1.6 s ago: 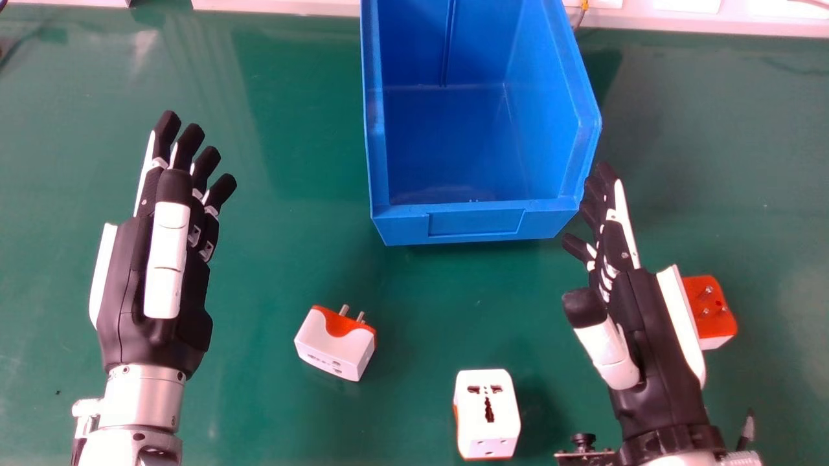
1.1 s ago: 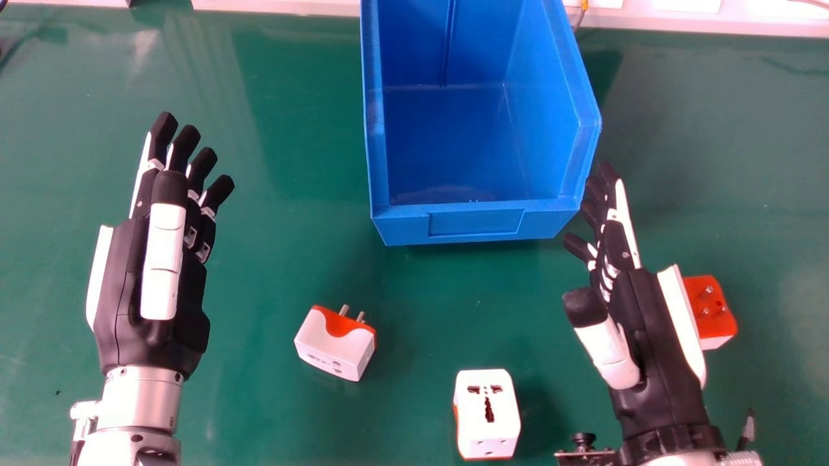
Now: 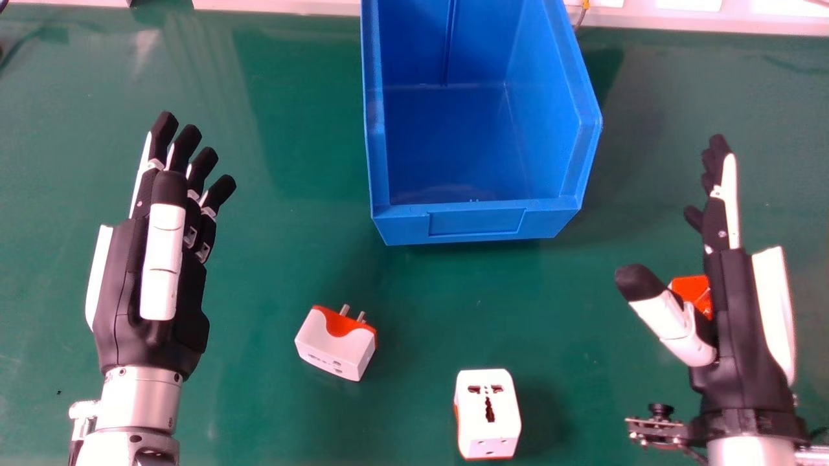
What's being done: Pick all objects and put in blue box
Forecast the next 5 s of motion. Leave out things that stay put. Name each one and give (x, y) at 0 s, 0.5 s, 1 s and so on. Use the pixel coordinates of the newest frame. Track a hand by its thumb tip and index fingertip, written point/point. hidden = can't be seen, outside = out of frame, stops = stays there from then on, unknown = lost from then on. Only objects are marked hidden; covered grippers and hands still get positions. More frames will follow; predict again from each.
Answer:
right robot hand: (626, 276)/(719, 140) (624, 304)/(728, 175) (623, 332)/(736, 211) (622, 355)/(742, 238) (626, 359)/(735, 233) (639, 371)/(726, 242) (642, 369)/(714, 238) (652, 364)/(708, 226) (653, 359)/(697, 224) (655, 351)/(685, 241) (653, 348)/(676, 262)

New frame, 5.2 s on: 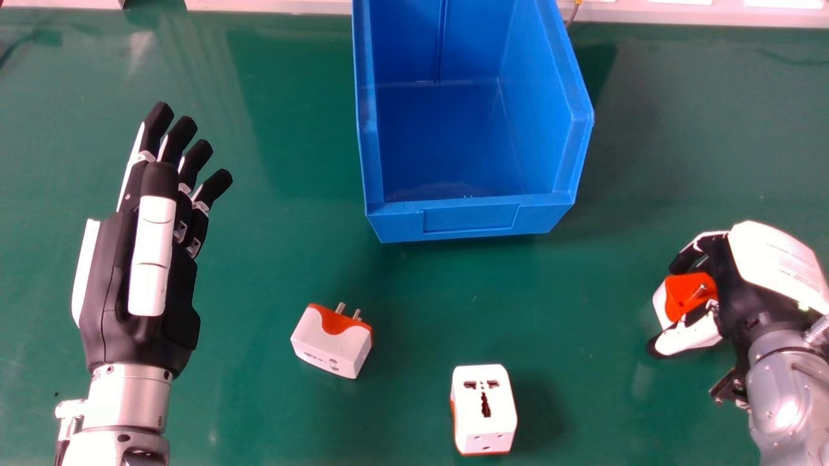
orange-topped plug adapter: (689, 309) (678, 308) (670, 307) stops
right robot hand: (652, 347)/(674, 268) (639, 325)/(662, 254) (626, 303)/(649, 240) (615, 293)/(636, 228) (631, 316)/(649, 241) (648, 339)/(662, 254) (631, 328)/(672, 212) (615, 316)/(681, 170) (624, 355)/(698, 217) (611, 369)/(685, 242) (609, 372)/(673, 244)

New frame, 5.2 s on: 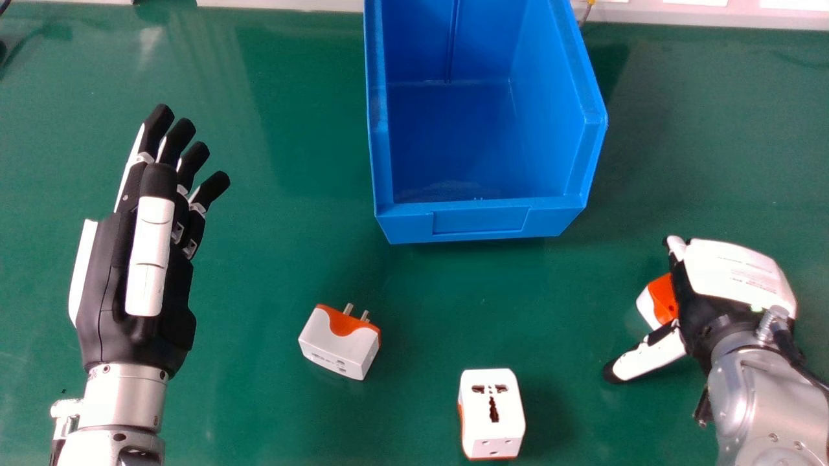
orange-topped plug adapter: (671, 308) (674, 309) (675, 311) (662, 325) (655, 325) (642, 321) (632, 314) (612, 305) (579, 294) (551, 266) (524, 234)
left robot hand: (159, 170)/(163, 109) (157, 166)/(162, 104) (158, 164)/(167, 102) (159, 163)/(168, 101) (159, 163)/(166, 101) (160, 163)/(166, 101) (158, 162)/(165, 101) (160, 161)/(168, 101) (167, 161)/(176, 100) (174, 163)/(181, 103) (182, 166)/(186, 107)
right robot hand: (609, 373)/(668, 242) (632, 378)/(662, 249) (654, 374)/(670, 263) (641, 369)/(657, 277) (635, 364)/(649, 281) (622, 353)/(636, 276) (610, 343)/(625, 268) (588, 333)/(602, 260) (551, 323)/(563, 249) (523, 299)/(535, 222) (497, 272)/(508, 190)

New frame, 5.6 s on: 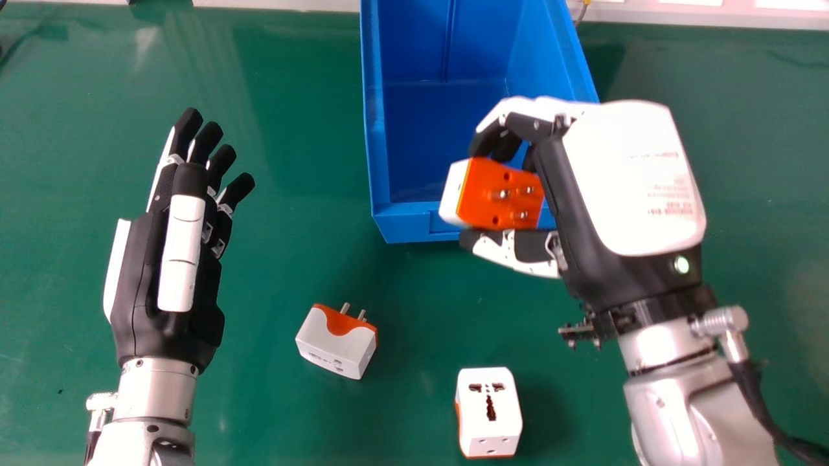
orange-topped plug adapter: (492, 195) (482, 115) (481, 137) (484, 153) (489, 151) (487, 155) (485, 162) (483, 166) stops
left robot hand: (190, 170)/(192, 113) (189, 170)/(185, 113) (190, 172)/(187, 115) (192, 172)/(190, 116) (196, 173)/(193, 118) (195, 175)/(190, 119) (193, 177)/(185, 121) (191, 180)/(181, 123) (185, 182)/(178, 124) (178, 185)/(176, 124) (175, 186)/(175, 126)
right robot hand: (465, 239)/(477, 151) (457, 159)/(462, 74) (466, 173)/(453, 102) (471, 185)/(449, 119) (491, 172)/(452, 91) (499, 164)/(483, 57) (504, 156)/(522, 21) (499, 181)/(562, 0) (472, 281)/(552, 37) (448, 381)/(480, 121) (463, 422)/(458, 205)

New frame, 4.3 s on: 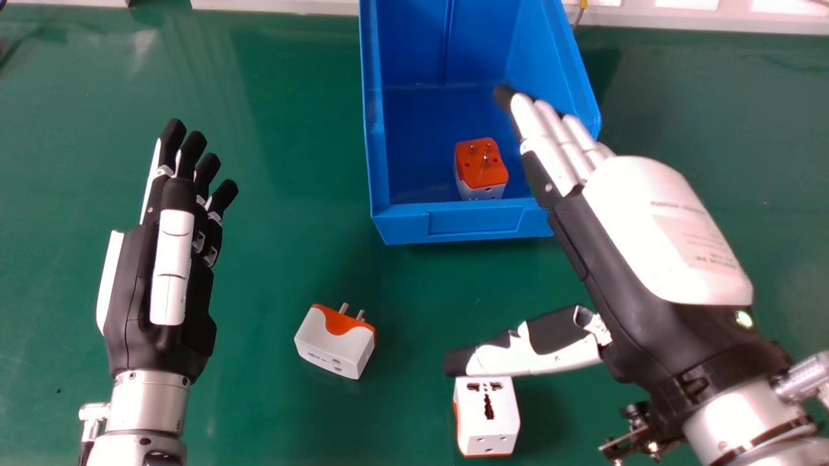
left robot hand: (179, 184)/(176, 123) (176, 186)/(176, 126) (174, 185)/(173, 126) (172, 181)/(170, 123) (170, 177)/(170, 120) (168, 176)/(169, 120) (167, 175)/(169, 120) (169, 173)/(171, 119) (170, 171)/(172, 119) stops
right robot hand: (449, 364)/(500, 92) (446, 408)/(449, 164) (489, 443)/(471, 265) (522, 465)/(484, 331) (529, 465)/(485, 332) (522, 465)/(486, 313) (515, 465)/(487, 295) (490, 465)/(461, 286) (474, 465)/(437, 295) (476, 465)/(432, 309) (481, 465)/(434, 322)

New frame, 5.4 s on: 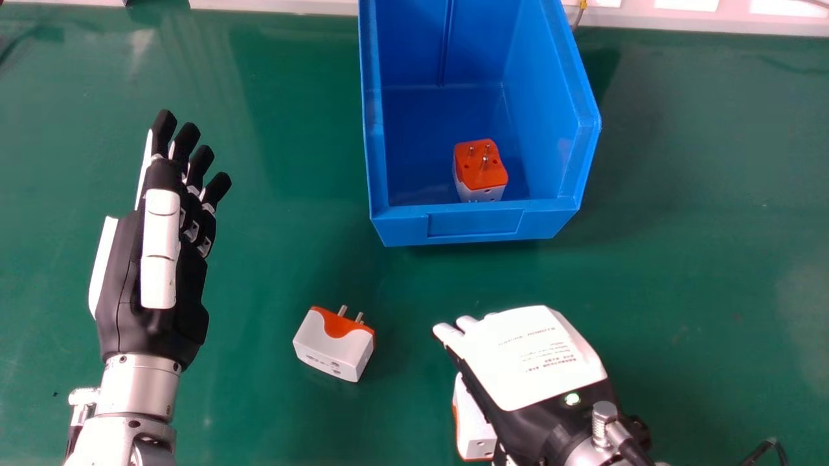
white universal socket adapter: (487, 414) (487, 414) (487, 414) (487, 414) (487, 417) (486, 421) (486, 427) (484, 416) (471, 387) (464, 363) (461, 349)
right robot hand: (486, 465)/(437, 331) (482, 465)/(425, 342) (483, 465)/(427, 361) (481, 465)/(426, 368) (479, 465)/(430, 376) (476, 465)/(438, 386) (473, 465)/(445, 398) (466, 465)/(444, 389) (445, 449)/(434, 358) (434, 428)/(428, 333) (430, 414)/(426, 320)

